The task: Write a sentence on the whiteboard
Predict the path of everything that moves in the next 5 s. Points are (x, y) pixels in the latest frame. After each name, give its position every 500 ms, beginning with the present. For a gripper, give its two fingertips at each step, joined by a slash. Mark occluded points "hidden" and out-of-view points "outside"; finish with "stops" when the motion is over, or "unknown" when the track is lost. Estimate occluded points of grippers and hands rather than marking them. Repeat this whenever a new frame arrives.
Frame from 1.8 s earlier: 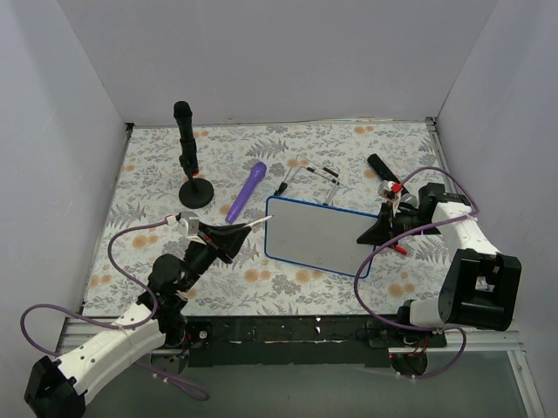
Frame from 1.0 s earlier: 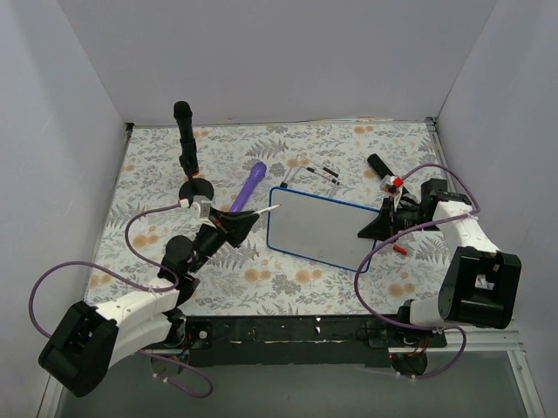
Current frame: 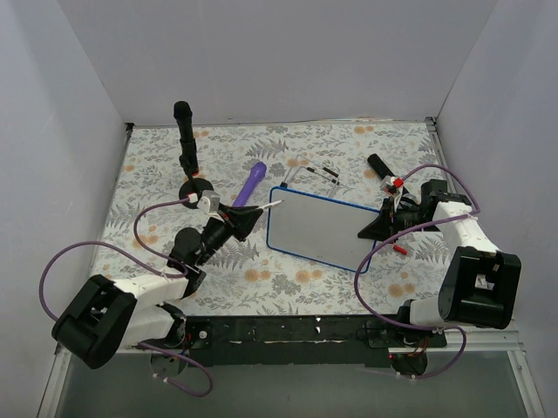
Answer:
white marker with red tip: (264, 207) (265, 206) (262, 217) (267, 211) (268, 209) (264, 219) (265, 218) (265, 217) (265, 218) (265, 221) (264, 223)
robot's left gripper: (260, 207)/(262, 209) (260, 208)/(262, 209) (258, 217)/(260, 218) (260, 215)/(262, 216) (264, 208)/(266, 209) (259, 218)/(261, 220) (260, 218)/(262, 219) (260, 217)/(262, 218) (259, 220)/(261, 222) stops

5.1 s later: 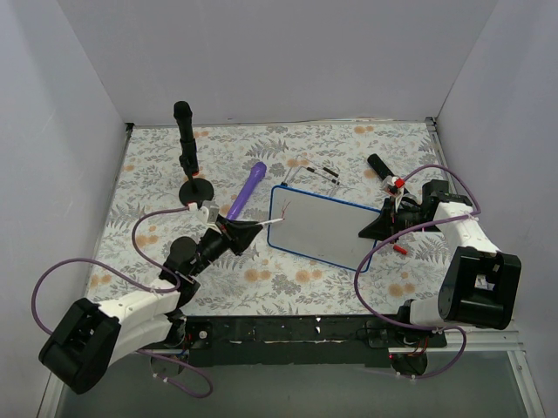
white marker with red tip: (264, 224) (267, 228) (268, 229) (270, 225) (273, 219) (276, 219) (276, 220) (274, 223) (273, 219) stops
robot's left gripper: (260, 224)/(262, 225) (262, 229)/(264, 230) (263, 230)/(265, 231) (267, 224)/(269, 226) (268, 219)/(270, 220) (272, 218)/(274, 219) (270, 220)/(273, 222) (269, 222)/(271, 223) (268, 218)/(270, 219) stops

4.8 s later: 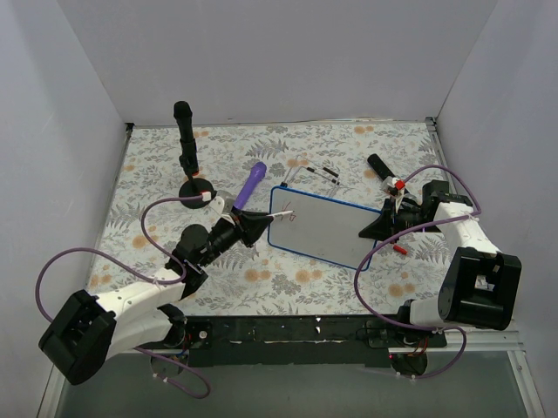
white marker with red tip: (274, 215) (278, 223) (278, 220) (281, 221) (281, 220) (281, 221) (281, 225) (284, 222) (286, 219) (286, 225) (287, 224)
robot's left gripper: (270, 215)/(272, 216) (274, 223)/(276, 224) (273, 220)/(276, 222) (275, 221)/(277, 222) (276, 219)/(278, 220) (276, 219)/(279, 220) (276, 224)/(278, 225) (279, 222)/(281, 223) (281, 217)/(283, 219) (281, 225)/(283, 227) (283, 225)/(285, 227)

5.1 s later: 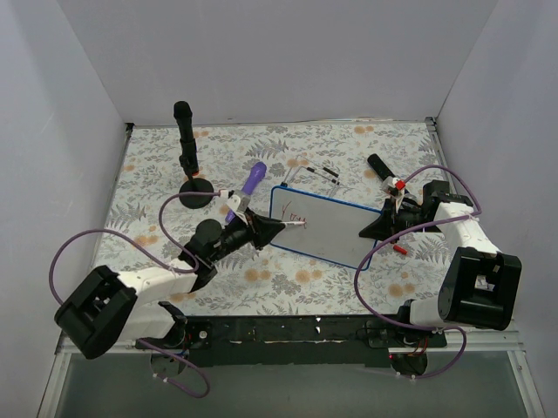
white marker with red tip: (287, 223) (270, 220) (267, 231) (269, 232) (284, 221) (293, 215) (294, 215) (293, 216) (290, 216) (290, 221) (293, 223)
robot's left gripper: (282, 223)/(284, 224) (263, 221)/(265, 222) (260, 231)/(262, 233) (263, 232)/(265, 233) (278, 221)/(280, 223) (288, 215)/(290, 216) (288, 214)/(291, 216) (288, 215)/(290, 216) (285, 216)/(287, 217) (286, 221)/(288, 222) (289, 223)/(291, 225)

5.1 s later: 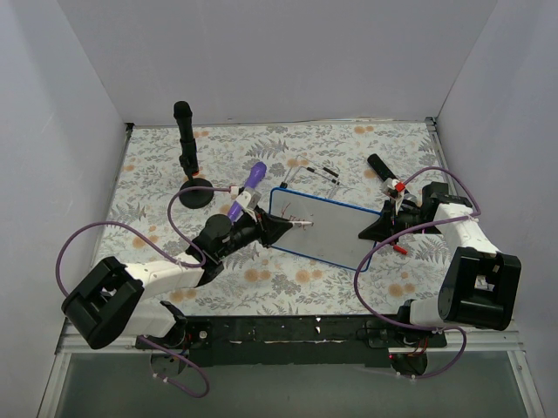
white marker with red tip: (294, 223) (293, 224) (293, 228) (295, 229) (297, 224) (300, 222) (300, 224) (302, 227) (306, 225) (304, 224) (301, 228)
robot's left gripper: (290, 222)/(291, 223) (290, 221)/(292, 222) (289, 228)/(291, 230) (290, 227)/(292, 229) (294, 221)/(295, 223) (296, 219)/(297, 221) (298, 225)/(299, 227) (299, 225)/(301, 226) (303, 221)/(305, 223) (299, 222)/(301, 224) (297, 225)/(299, 227)

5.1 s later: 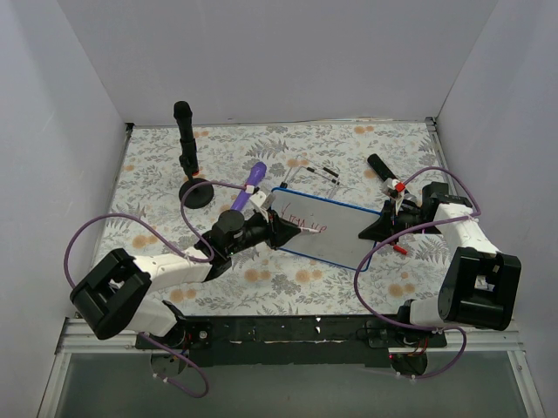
white marker with red tip: (301, 229) (294, 227) (288, 224) (280, 226) (281, 239) (282, 251) (295, 258) (307, 257) (313, 246) (319, 240) (323, 238)
robot's left gripper: (297, 226)/(299, 228) (302, 229)/(304, 231) (297, 212)/(299, 214) (275, 224)/(276, 226) (266, 242)/(267, 243) (275, 250)/(276, 252) (290, 256)/(292, 259) (307, 258)/(309, 261) (314, 240)/(317, 242) (321, 238)/(323, 240) (320, 237)/(323, 239)

